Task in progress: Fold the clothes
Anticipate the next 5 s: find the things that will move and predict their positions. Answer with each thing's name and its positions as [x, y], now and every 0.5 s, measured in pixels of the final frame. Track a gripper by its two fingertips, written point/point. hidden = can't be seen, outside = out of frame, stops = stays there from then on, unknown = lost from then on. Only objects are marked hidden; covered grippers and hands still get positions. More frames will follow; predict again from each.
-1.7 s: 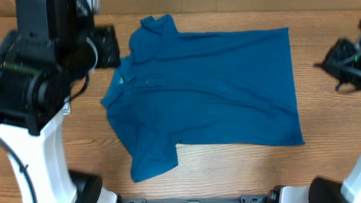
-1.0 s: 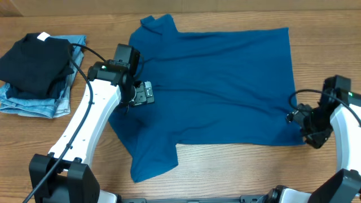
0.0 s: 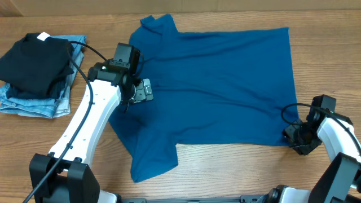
robot's left gripper: [117, 101]/[144, 94] [116, 101]/[144, 94] [116, 101]/[144, 94] [120, 103]/[147, 96] [122, 139]/[151, 130] [127, 159]/[149, 154] [128, 168]/[148, 162] [131, 169]/[146, 164] [135, 168]/[141, 166] [140, 151]/[140, 151] [134, 136]/[135, 136]
robot's right gripper: [285, 138]/[294, 148] [287, 135]/[296, 146] [284, 137]/[296, 153] [289, 143]/[291, 145] [289, 142]/[290, 144] [289, 142]/[290, 144] [288, 142]/[290, 145] [288, 142]/[290, 145] [288, 141]/[290, 145] [288, 149]/[288, 149] [299, 127]/[299, 127]

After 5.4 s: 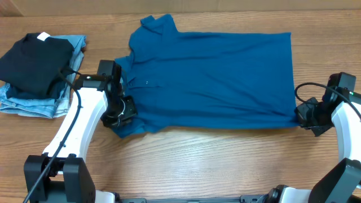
blue shirt: [201, 80] [200, 76] [200, 74] stops
robot's left gripper: [129, 121]/[129, 120] [130, 109]/[130, 109] [125, 97]/[125, 97] [123, 97]/[125, 96] [115, 94]/[124, 90] [105, 77]/[125, 70] [137, 101]/[137, 101] [148, 98]/[148, 98] [147, 97]/[151, 98] [148, 101]/[161, 106] [150, 101]/[160, 105]
robot's right gripper: [300, 121]/[300, 121] [294, 102]/[294, 102] [290, 94]/[290, 94] [286, 91]/[286, 91] [287, 88]/[294, 93] [275, 76]/[298, 88] [278, 94]/[278, 94] [275, 98]/[276, 98] [272, 105]/[272, 105] stops

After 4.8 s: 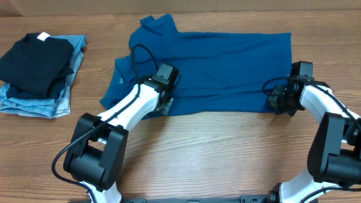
robot's left gripper: [149, 102]/[160, 106] [148, 101]/[159, 105] [152, 105]/[153, 105] [147, 88]/[150, 90] [151, 77]/[155, 79] [134, 68]/[149, 77] [142, 88]/[159, 98] [138, 85]/[153, 94] [131, 70]/[147, 78] [111, 64]/[131, 70] [117, 92]/[135, 102]

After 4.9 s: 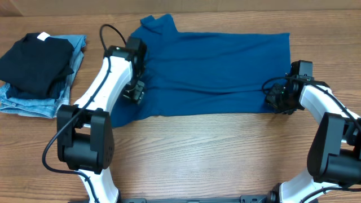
robot's left gripper: [113, 91]/[133, 100] [122, 92]/[135, 100] [120, 86]/[126, 89] [116, 64]/[126, 67] [139, 80]/[146, 81] [143, 78]/[149, 79] [151, 80]/[153, 80] [151, 80]/[153, 80] [150, 80]/[153, 80] [153, 69]/[153, 69] [154, 75]/[155, 75]
robot's right gripper: [265, 100]/[273, 105] [265, 100]/[273, 105] [265, 100]/[273, 105] [265, 100]/[274, 105] [275, 90]/[275, 90] [274, 90]/[274, 90] [273, 93]/[273, 93] [272, 89]/[272, 89] [272, 82]/[272, 82] [260, 68]/[260, 68] [221, 88]/[221, 88]

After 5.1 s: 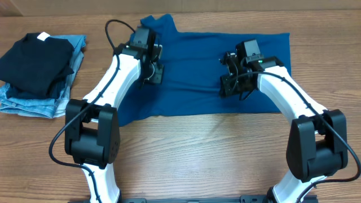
robot's left gripper: [154, 79]/[155, 79] [153, 81]/[155, 81] [152, 81]/[155, 81] [154, 82]/[154, 82] [156, 79]/[157, 79] [152, 81]/[153, 81] [147, 51]/[151, 52] [124, 48]/[139, 48] [129, 65]/[133, 66] [120, 70]/[123, 70] [118, 37]/[141, 36]
robot's right gripper: [221, 90]/[221, 90] [217, 98]/[217, 98] [217, 87]/[217, 87] [222, 86]/[222, 86] [240, 102]/[240, 102] [250, 111]/[251, 111] [256, 94]/[260, 96] [256, 73]/[274, 79] [260, 75]/[278, 82] [262, 76]/[281, 82] [273, 55]/[273, 55]

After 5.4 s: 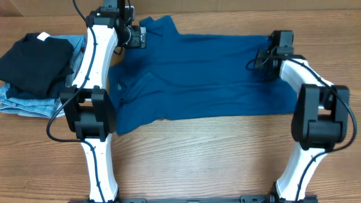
robot's left gripper: [122, 43]/[143, 42] [120, 43]/[141, 43] [121, 31]/[139, 32] [127, 32]/[143, 34] [129, 39]/[144, 41] [118, 43]/[139, 45] [126, 14]/[149, 15] [140, 4]/[164, 12] [129, 35]/[147, 34] [126, 29]/[144, 26] [127, 22]/[146, 19]
robot's right gripper: [262, 60]/[262, 60] [262, 71]/[262, 71] [264, 42]/[281, 46] [264, 50]/[281, 55] [261, 61]/[279, 66] [261, 58]/[279, 63] [262, 41]/[285, 48] [275, 24]/[299, 31] [265, 44]/[288, 50] [266, 43]/[290, 49] [270, 29]/[293, 35]

